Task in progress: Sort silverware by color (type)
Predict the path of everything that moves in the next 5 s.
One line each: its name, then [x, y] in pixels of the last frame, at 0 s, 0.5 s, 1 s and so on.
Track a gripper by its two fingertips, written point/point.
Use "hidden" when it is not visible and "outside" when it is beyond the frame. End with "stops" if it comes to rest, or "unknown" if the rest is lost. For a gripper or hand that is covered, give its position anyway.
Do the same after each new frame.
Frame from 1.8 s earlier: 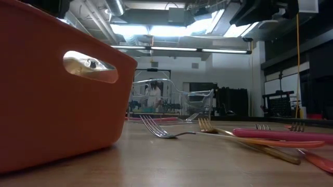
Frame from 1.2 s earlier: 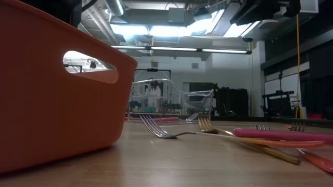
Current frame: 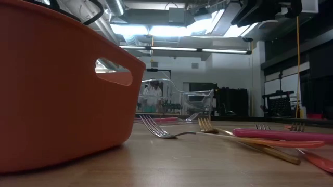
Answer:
robot's left gripper: outside outside [17, 42]/[14, 33] [114, 28]/[114, 22] [148, 18]/[148, 14] [150, 24]/[151, 21] [150, 30]/[151, 28] stops
robot's right gripper: [237, 26]/[232, 25] [237, 27]/[233, 26] [239, 29]/[235, 28] [240, 30]/[236, 30] [246, 22]/[240, 24] [244, 21]/[242, 28] [254, 39]/[256, 46] [313, 79]/[319, 85] outside outside outside

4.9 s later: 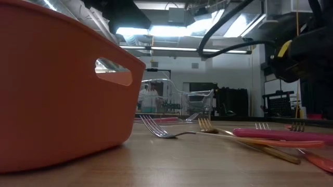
pink-handled fork: hidden hidden hidden hidden hidden [304, 126] [304, 100] [291, 74] [259, 62] [223, 57] [189, 56]
pink-handled utensil: [287, 136] [287, 136] [292, 136] [295, 137] stops
orange-handled fork: [299, 150] [299, 150] [299, 150] [299, 150] [297, 149] [291, 149] [287, 148] stops
robot's left gripper: [150, 30]/[151, 29] [150, 30]/[151, 29] [150, 30]/[151, 29] [150, 30]/[151, 29] [150, 30]/[151, 29] [150, 30]/[151, 29] [150, 30]/[151, 29] [150, 30]/[151, 28] [144, 36]/[145, 35] [129, 45]/[129, 44] [124, 43]/[123, 42]
robot's right gripper: outside outside outside outside outside outside outside [321, 72]/[321, 72] [267, 64]/[267, 64] [224, 56]/[224, 56] [191, 59]/[191, 59]

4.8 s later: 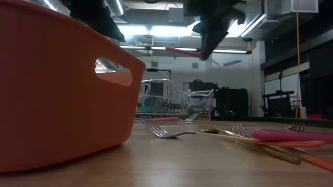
pink-handled fork: [200, 56] [183, 58] [178, 76] [175, 99] [174, 110] [173, 112] [172, 117] stops
robot's right gripper: [203, 59]/[203, 59] [180, 57]/[179, 57] [178, 76]/[178, 75] [177, 100]/[176, 100] [177, 111]/[176, 111] [177, 113]/[176, 113] [176, 113]/[174, 112] [177, 113]/[173, 111] [177, 113]/[172, 111] [179, 102]/[174, 100] [190, 68]/[187, 68]

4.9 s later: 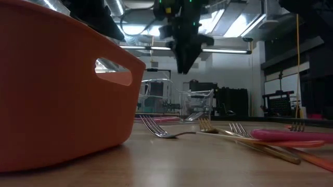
orange-handled fork: [295, 128] [295, 128] [295, 128] [295, 128] [295, 128] [295, 128] [295, 128] [296, 128] [297, 128] [257, 108] [242, 89]
robot's left gripper: [125, 44]/[124, 42] [128, 44]/[127, 43] [133, 50]/[133, 49] [135, 57]/[136, 56] [135, 58]/[136, 58] [135, 58]/[136, 58] [135, 58]/[136, 58] [135, 58]/[136, 58] [135, 58]/[136, 57] [135, 58]/[136, 57] [139, 54]/[140, 53]
robot's right gripper: [186, 73]/[182, 72] [209, 51]/[206, 52] [265, 63]/[267, 62] [286, 93]/[294, 92] [288, 123]/[299, 123] [287, 130]/[298, 130] [289, 130]/[293, 130] [289, 130]/[289, 130] [285, 128]/[285, 128] [249, 108]/[249, 108] [233, 90]/[233, 90]

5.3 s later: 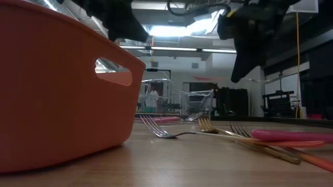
orange-handled fork: [238, 79] [223, 62] [211, 57] [200, 51] [190, 42] [188, 40] [188, 40] [190, 43] [192, 44] stops
robot's left gripper: [147, 43]/[148, 40] [159, 25]/[160, 18] [162, 36]/[165, 26] [162, 37]/[165, 26] [162, 37]/[166, 26] [162, 37]/[166, 25] [162, 39]/[166, 28] [166, 46]/[171, 35] [167, 44]/[170, 37] [168, 41]/[169, 39] [168, 41]/[169, 40]
robot's right gripper: [233, 81]/[233, 81] [217, 63]/[217, 63] [201, 53]/[201, 53] [198, 53]/[198, 53] [187, 42]/[187, 42] [186, 41]/[186, 41] [186, 41]/[186, 41] [189, 45]/[189, 45] stops

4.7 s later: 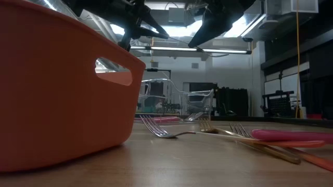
orange-handled fork: [193, 45] [193, 45] [186, 40] [176, 32] [119, 29] hidden hidden hidden hidden hidden hidden
robot's left gripper: [168, 41]/[169, 40] [169, 41]/[169, 40] [168, 40]/[168, 40] [154, 29]/[154, 29] [105, 26]/[105, 26] [78, 46]/[78, 46] [79, 60]/[79, 60] [80, 73]/[81, 73] [79, 81]/[79, 81] [71, 84]/[71, 84] [68, 85]/[69, 85]
robot's right gripper: [190, 47]/[190, 47] [190, 46]/[190, 46] [189, 45]/[189, 46] [207, 20]/[206, 22] [218, 19]/[217, 21] [222, 23]/[220, 26] stops

